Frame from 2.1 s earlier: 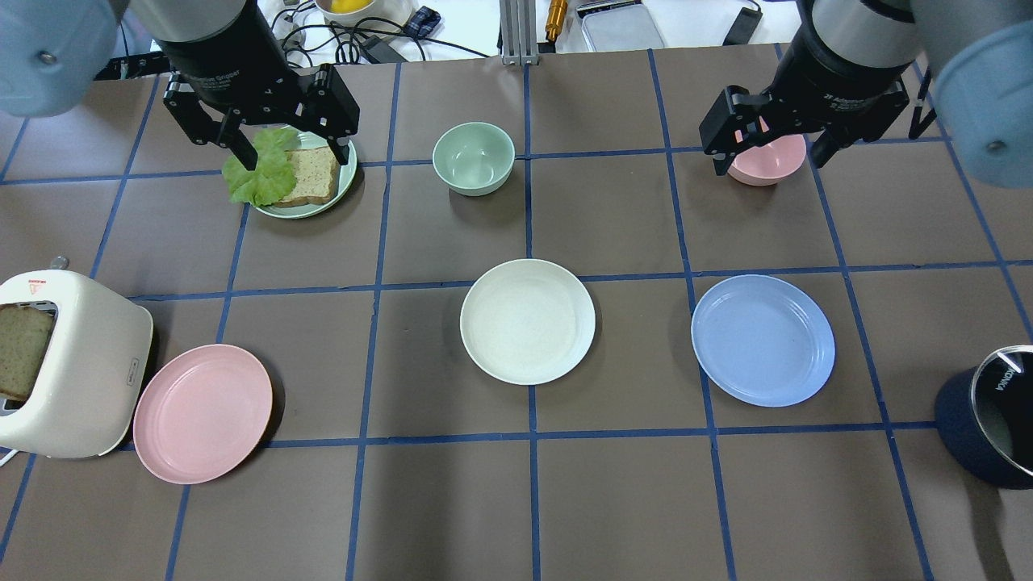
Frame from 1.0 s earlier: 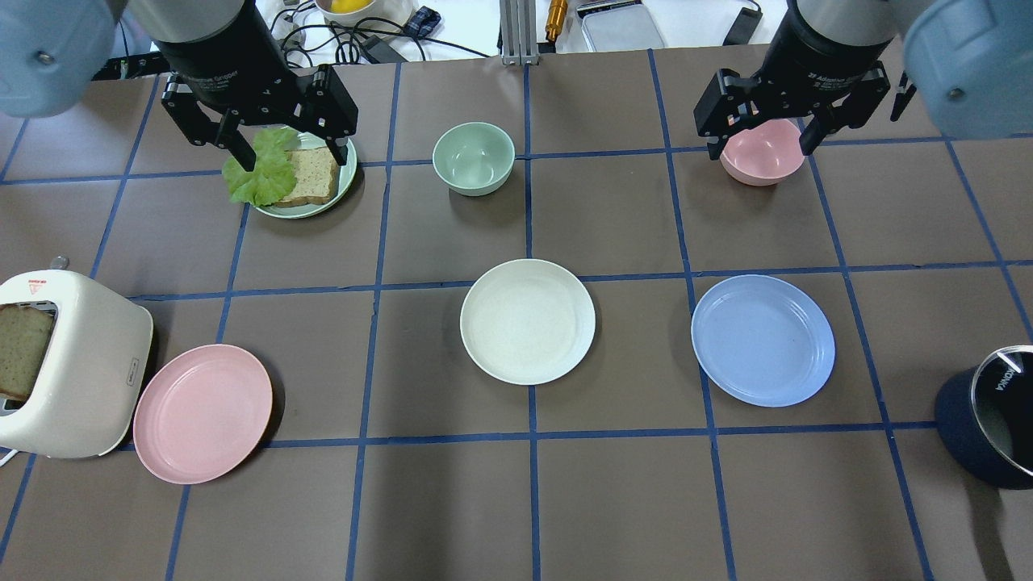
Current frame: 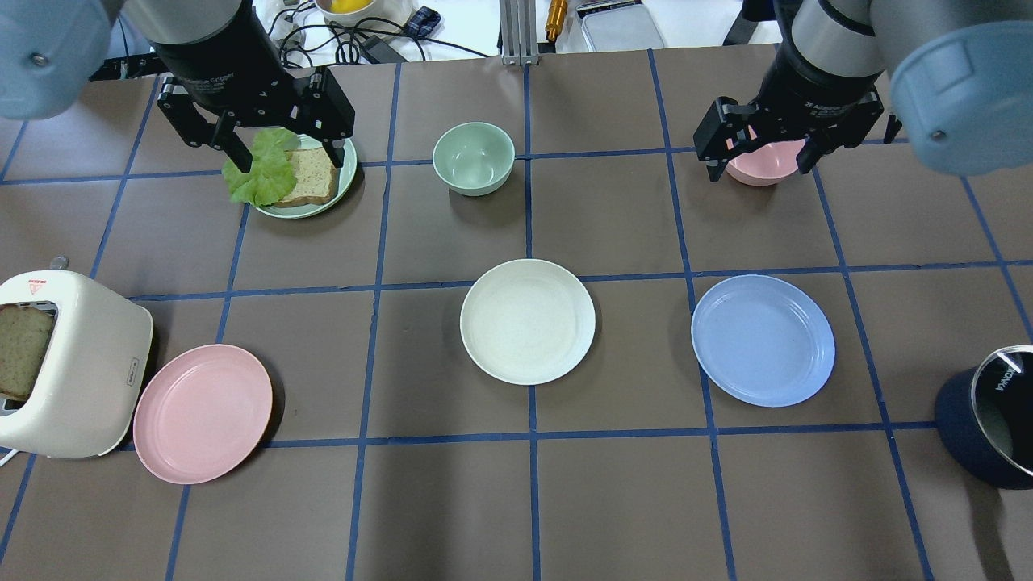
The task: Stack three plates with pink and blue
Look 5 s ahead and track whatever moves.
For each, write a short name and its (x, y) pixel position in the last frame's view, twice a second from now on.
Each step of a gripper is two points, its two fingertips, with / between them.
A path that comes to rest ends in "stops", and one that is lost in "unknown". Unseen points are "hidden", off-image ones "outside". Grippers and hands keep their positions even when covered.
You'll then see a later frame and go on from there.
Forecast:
pink plate: (203, 413) (203, 413) (203, 413) (203, 413) (203, 413) (203, 413) (209, 405) (236, 360) (279, 312) (377, 283) (465, 291)
blue plate: (762, 341) (762, 341) (762, 341) (762, 341) (761, 341) (759, 341) (757, 341) (755, 343) (757, 336) (772, 302) (782, 270)
robot's left gripper: (253, 166)/(338, 161) (255, 171)/(339, 166) (261, 256)/(338, 249) (237, 332)/(305, 327) (218, 380)/(281, 378) (238, 400)/(297, 397) (266, 399)/(282, 398) (283, 366)/(287, 366) (329, 299)/(332, 299) (439, 268)/(442, 268) (542, 286)/(546, 286)
robot's right gripper: (717, 171)/(798, 166) (747, 175)/(828, 174) (797, 229)/(870, 233) (800, 294)/(863, 295) (794, 320)/(843, 321) (800, 337)/(835, 338) (800, 341)/(833, 342) (815, 343)/(818, 343) (822, 330)/(824, 330) (844, 291)/(847, 291) (860, 257)/(863, 257)

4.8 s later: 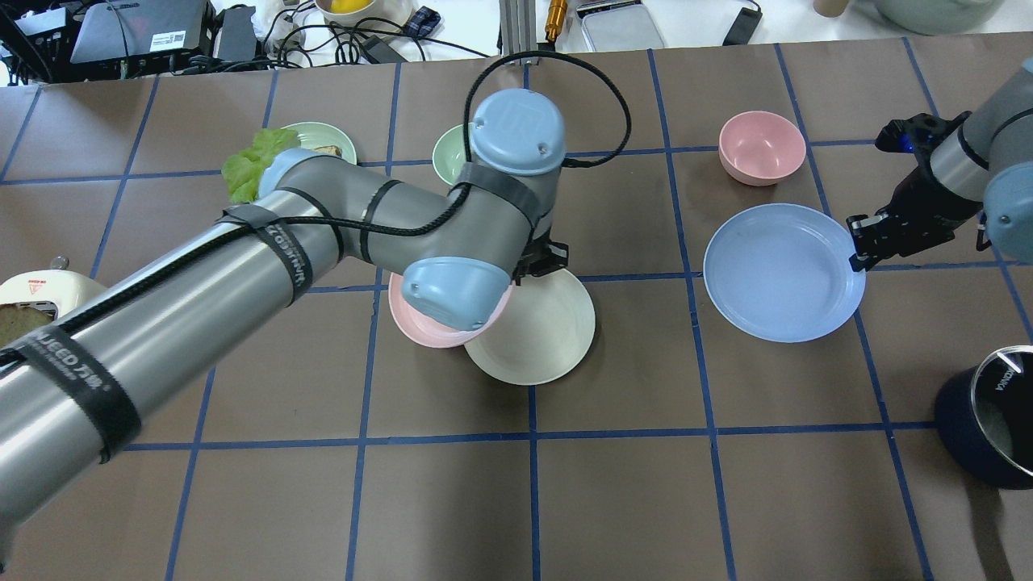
pink plate: (454, 286) (489, 302) (522, 318) stops
blue plate: (784, 273) (778, 265) (771, 258) (746, 259) (677, 266) (599, 288) (551, 300) (537, 300) (529, 309) (526, 318) (526, 318)
robot's left gripper: (513, 277)/(516, 278) (574, 300)/(577, 300) (573, 304)/(589, 305) (534, 267)/(596, 270) (421, 207)/(490, 206) (317, 199)/(395, 194) (276, 202)/(360, 197) (252, 212)/(337, 210) stops
robot's right gripper: (858, 264)/(861, 264) (854, 253)/(857, 253) (847, 252)/(850, 252) (826, 252)/(829, 252) (748, 263)/(751, 264) (657, 287)/(660, 288) (618, 303)/(621, 303) (607, 307)/(610, 308) (601, 305)/(604, 306) (597, 289)/(627, 297) (657, 212)/(722, 223)

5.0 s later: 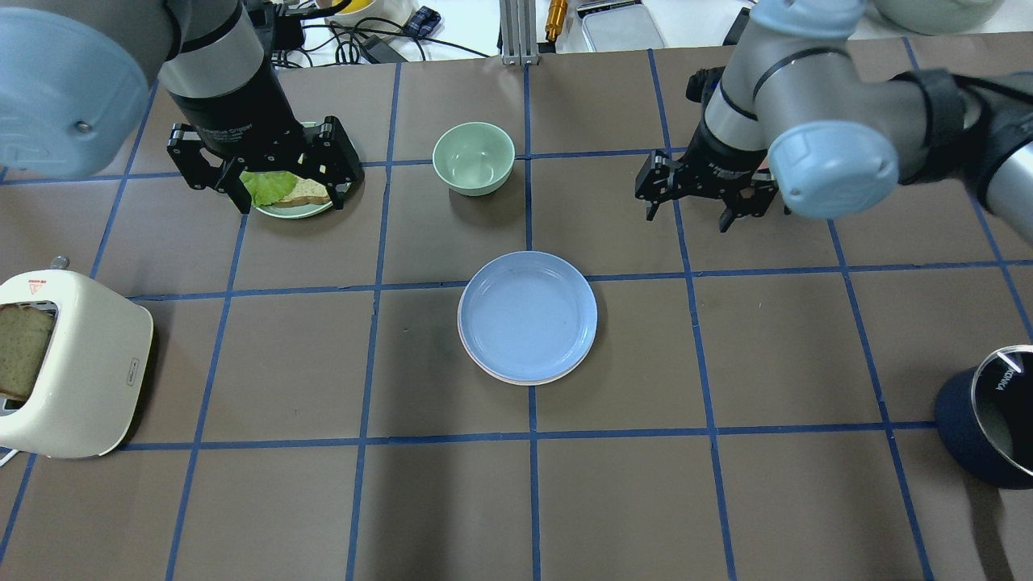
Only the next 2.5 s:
robot's left gripper: (252, 207)/(337, 203) (267, 209)/(350, 202) (271, 201)/(353, 195) stops
robot's right gripper: (653, 215)/(718, 227) (705, 173)/(784, 176) (723, 177)/(807, 168) (726, 170)/(811, 160) stops

